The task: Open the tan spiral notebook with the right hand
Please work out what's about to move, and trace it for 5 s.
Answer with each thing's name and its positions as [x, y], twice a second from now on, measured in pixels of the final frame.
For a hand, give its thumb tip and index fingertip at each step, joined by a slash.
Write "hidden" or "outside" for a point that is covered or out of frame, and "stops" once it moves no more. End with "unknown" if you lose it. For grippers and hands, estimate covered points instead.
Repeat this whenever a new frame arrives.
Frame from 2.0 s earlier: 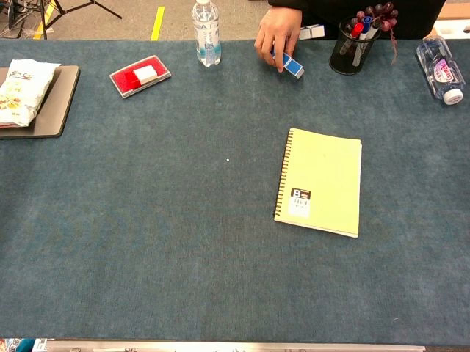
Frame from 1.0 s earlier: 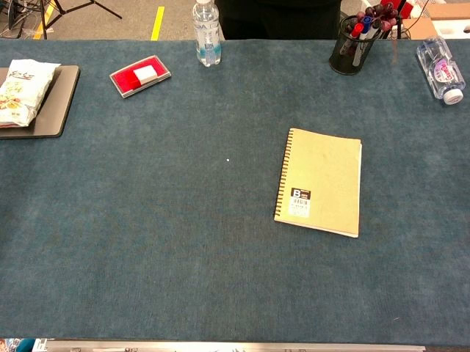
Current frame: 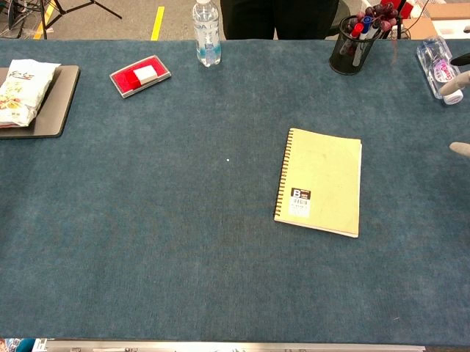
tan spiral notebook: [319, 182] [319, 182] [319, 182] [319, 182] [319, 182] [319, 182] [316, 180] [308, 177] [305, 174] stops
right robot hand: [452, 146]/[441, 92] [409, 161]/[390, 118] [394, 178]/[369, 116] [384, 193]/[355, 134] [375, 198]/[344, 144] [361, 201]/[331, 148] [354, 199]/[325, 147] [346, 192]/[319, 138] [342, 184]/[318, 126] [342, 174]/[316, 129] [339, 181]/[312, 134]

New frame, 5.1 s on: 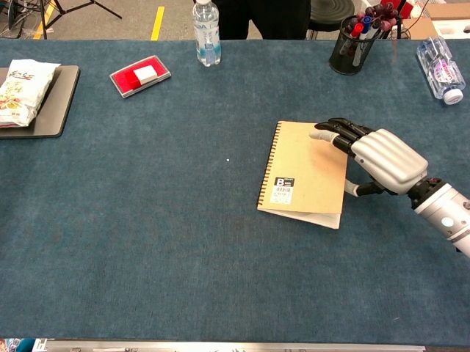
tan spiral notebook: [305, 173] [305, 173] [307, 175] [311, 175] [327, 176] [340, 178] [332, 181] [327, 186] [320, 185] [302, 185] [298, 185]
right robot hand: [339, 182]/[311, 135] [338, 186]/[314, 148] [338, 184]/[332, 175] [344, 180]/[336, 171] [360, 172]/[349, 164] [373, 170]/[362, 162] [348, 171]/[339, 164] [311, 167]/[304, 163] [282, 171]/[272, 152] [272, 181]/[242, 103] [256, 177]/[232, 97]

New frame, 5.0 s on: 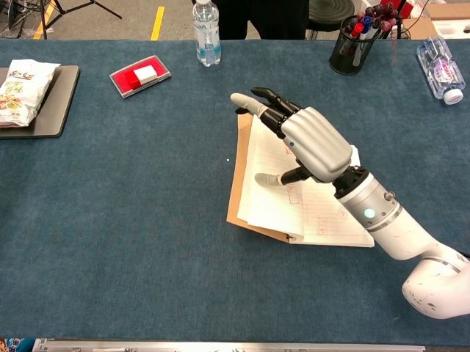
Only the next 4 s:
right robot hand: [256, 177]/[232, 97] [246, 184]/[221, 108] [245, 178]/[219, 100] [248, 160]/[225, 74] [266, 140]/[247, 43] [306, 127]/[289, 25] [368, 139]/[343, 59] [436, 143]/[413, 85] outside

